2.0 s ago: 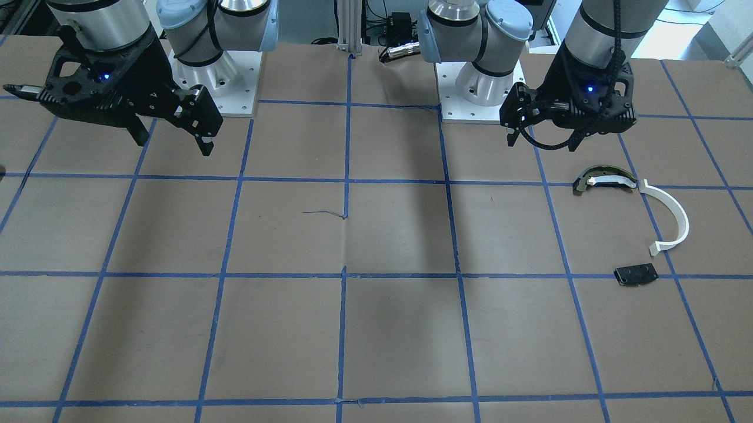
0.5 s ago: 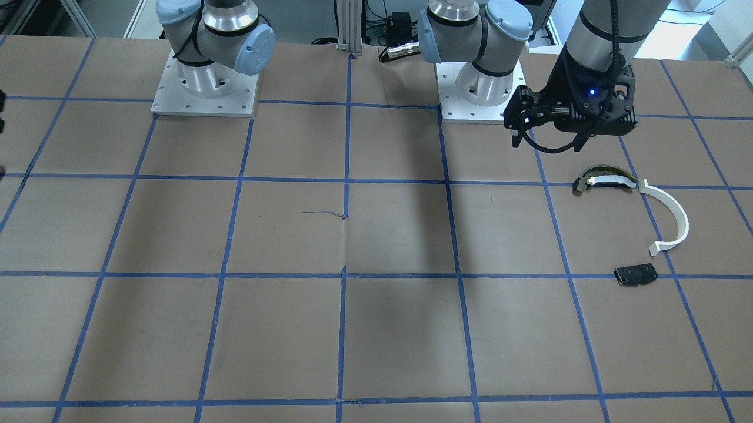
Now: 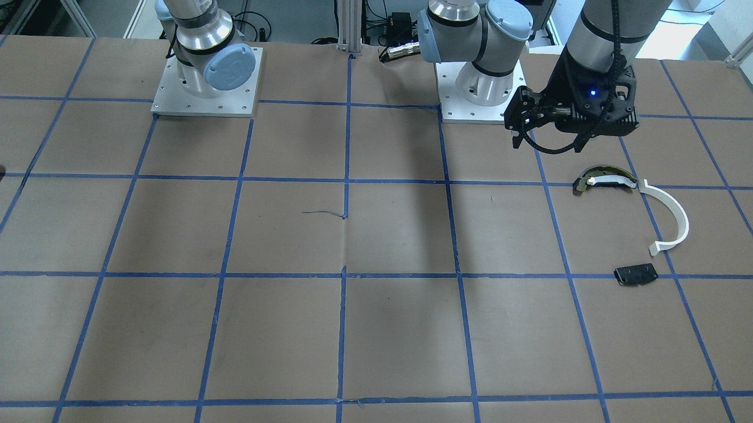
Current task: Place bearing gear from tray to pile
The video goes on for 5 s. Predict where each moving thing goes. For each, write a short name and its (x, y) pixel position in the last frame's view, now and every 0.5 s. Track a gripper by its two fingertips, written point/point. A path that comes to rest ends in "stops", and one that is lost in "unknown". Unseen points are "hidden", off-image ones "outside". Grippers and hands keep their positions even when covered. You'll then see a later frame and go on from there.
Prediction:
robot's left gripper: (572, 150)/(516, 146) (573, 151)/(517, 147) (570, 152)/(514, 148) (568, 153)/(513, 149) (567, 154)/(512, 149) (568, 152)/(512, 148) (569, 152)/(513, 148) (571, 149)/(515, 145) (575, 152)/(519, 148) (574, 161)/(519, 158) (572, 167)/(517, 163)
robot's right gripper: outside outside outside outside outside outside outside outside (99, 125)/(85, 123) (254, 165)/(241, 166) (345, 213)/(333, 214)

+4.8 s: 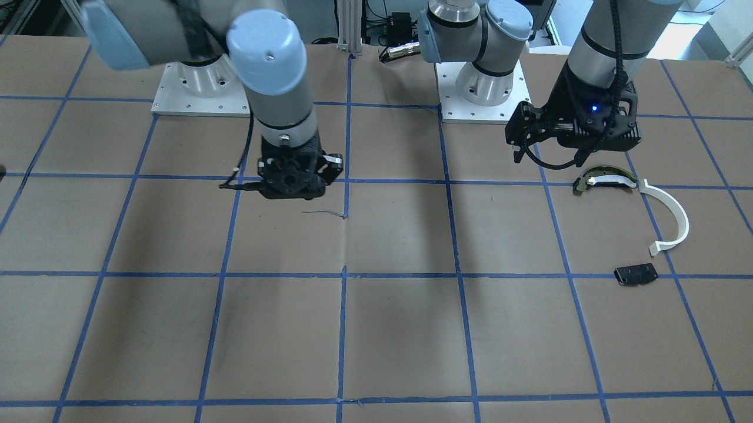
robot's left gripper: (573, 164)/(517, 161) (570, 171)/(515, 167) (565, 174)/(512, 170) (554, 179)/(501, 175) (467, 214)/(418, 208) (399, 240)/(355, 231) (370, 243)/(330, 232) (365, 245)/(328, 233) (364, 248)/(330, 237) (353, 248)/(339, 243) (356, 251)/(346, 247)
robot's right gripper: (310, 191)/(298, 191) (357, 222)/(346, 223) (353, 226)/(341, 228) (322, 214)/(281, 220) (185, 173)/(127, 190) (52, 147)/outside outside outside outside outside outside

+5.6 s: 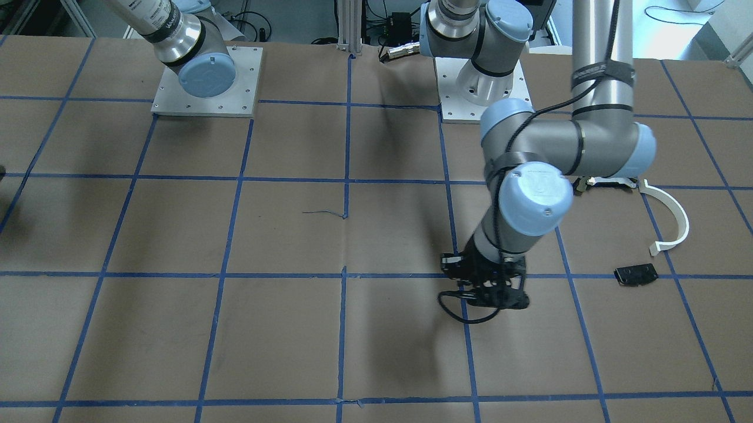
small black bearing gear: hidden hidden hidden hidden (302, 223) (384, 242) (409, 238) (435, 235) (452, 233) hidden hidden
robot's left gripper: (466, 282)/(454, 281) (587, 272)/(575, 272) (656, 240)/(645, 240) (651, 227)/(642, 228) (636, 230)/(628, 230) (636, 231)/(621, 232) (648, 243)/(610, 243) (605, 256)/(560, 254) (538, 242)/(495, 247) (499, 227)/(459, 236) (489, 223)/(452, 231)
robot's right gripper: outside outside outside (151, 158)/(137, 158) (318, 218)/(307, 218) (355, 229)/(341, 230) (341, 225)/(306, 229) (223, 176)/(167, 182) (153, 142)/(90, 140) (191, 159)/(129, 152) (203, 175)/(137, 170)

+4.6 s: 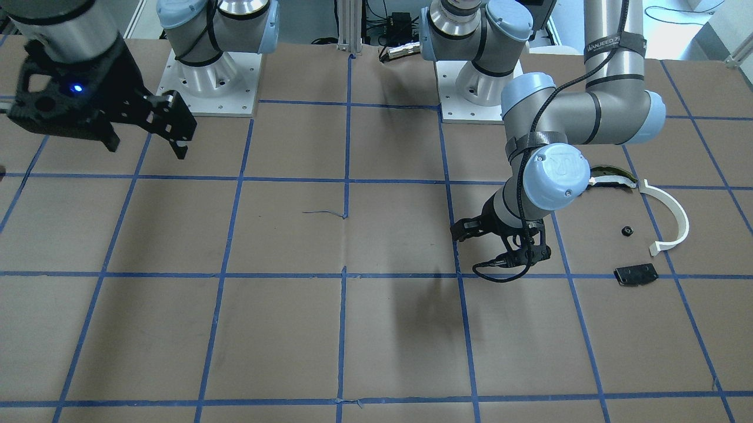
robot's left gripper: (495, 225)/(456, 234) (488, 222)/(451, 230) (478, 226)/(444, 233) (475, 227)/(443, 232) (471, 230)/(446, 233) (464, 232)/(454, 233) (493, 241)/(482, 242) (585, 235)/(575, 234) (628, 219)/(619, 218) (628, 225)/(619, 224) (626, 227)/(616, 226)
robot's right gripper: (209, 167)/(146, 161) (198, 178)/(131, 173) (198, 183)/(131, 177) stops

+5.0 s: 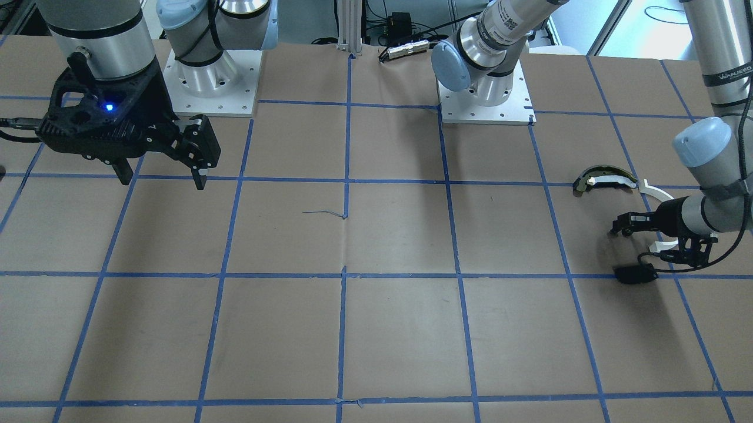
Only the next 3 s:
robot's left gripper: (628, 227)/(615, 226) (642, 231)/(613, 229) (647, 229)/(607, 229) (623, 190)/(570, 189) (570, 159)/(514, 157) (551, 155)/(495, 151) (551, 152)/(496, 148)

